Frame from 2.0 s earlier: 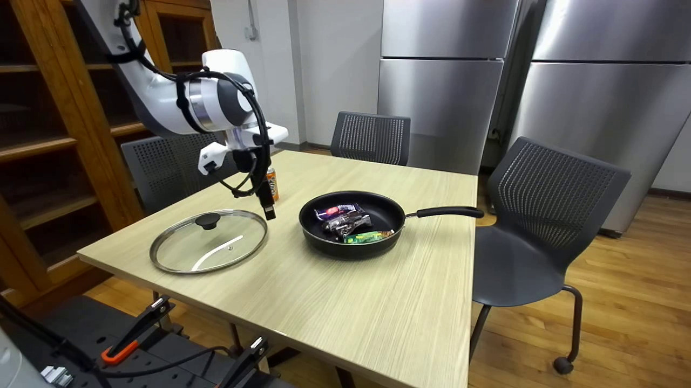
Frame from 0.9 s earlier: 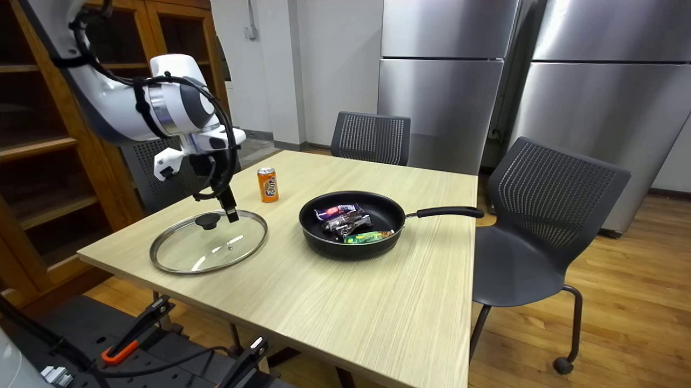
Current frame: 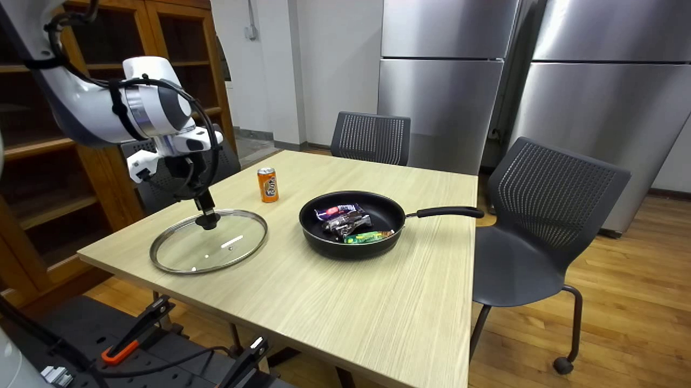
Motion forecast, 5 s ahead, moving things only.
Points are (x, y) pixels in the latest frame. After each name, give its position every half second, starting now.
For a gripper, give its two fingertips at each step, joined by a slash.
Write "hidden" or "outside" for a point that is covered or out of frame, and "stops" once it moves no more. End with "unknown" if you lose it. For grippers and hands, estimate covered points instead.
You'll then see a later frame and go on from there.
glass lid with black knob: (209, 240) (209, 240) (209, 240) (209, 240) (209, 239) (213, 235) (216, 232) (230, 216) (248, 199) (272, 189) (291, 185)
gripper: (213, 220)/(202, 209) (212, 223)/(201, 212) (215, 224)/(205, 213) (217, 227)/(207, 215) (217, 227)/(210, 219) (218, 227)/(212, 219) (223, 220)/(217, 211) (237, 206)/(230, 196) (255, 187)/(248, 176) (280, 179)/(274, 168) (300, 175)/(294, 163)

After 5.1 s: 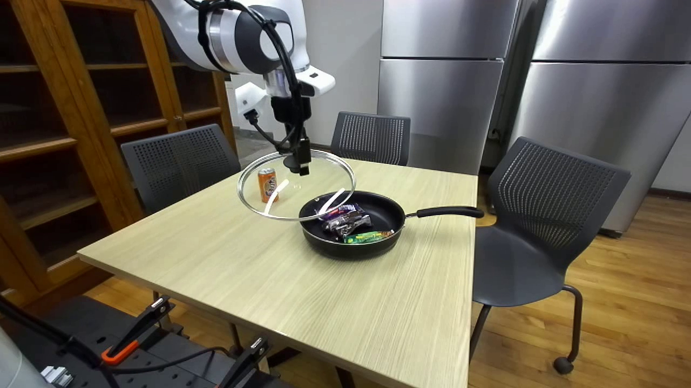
glass lid with black knob: (296, 184) (316, 187) (333, 196) (344, 198) (348, 197) (352, 205) (354, 210) (356, 210) (355, 213) (353, 214) (350, 214)
gripper: (305, 174)/(298, 162) (325, 177)/(319, 166) (340, 186)/(333, 176) (351, 189)/(345, 179) (355, 188)/(349, 179) (358, 196)/(353, 187) (361, 201)/(357, 192) (364, 200)/(359, 191) (363, 204)/(358, 196) (359, 205)/(355, 196) (356, 206)/(351, 197)

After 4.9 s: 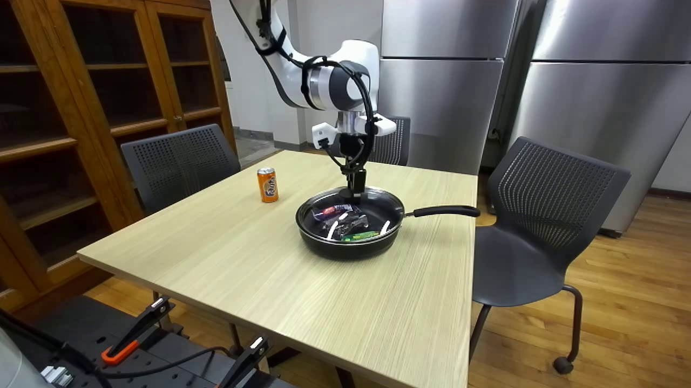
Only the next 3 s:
gripper: (357, 206)/(351, 197) (355, 206)/(348, 194) (356, 197)/(349, 184) (348, 188)/(341, 173) (336, 188)/(328, 171) (327, 191)/(318, 173) (326, 191)/(317, 173)

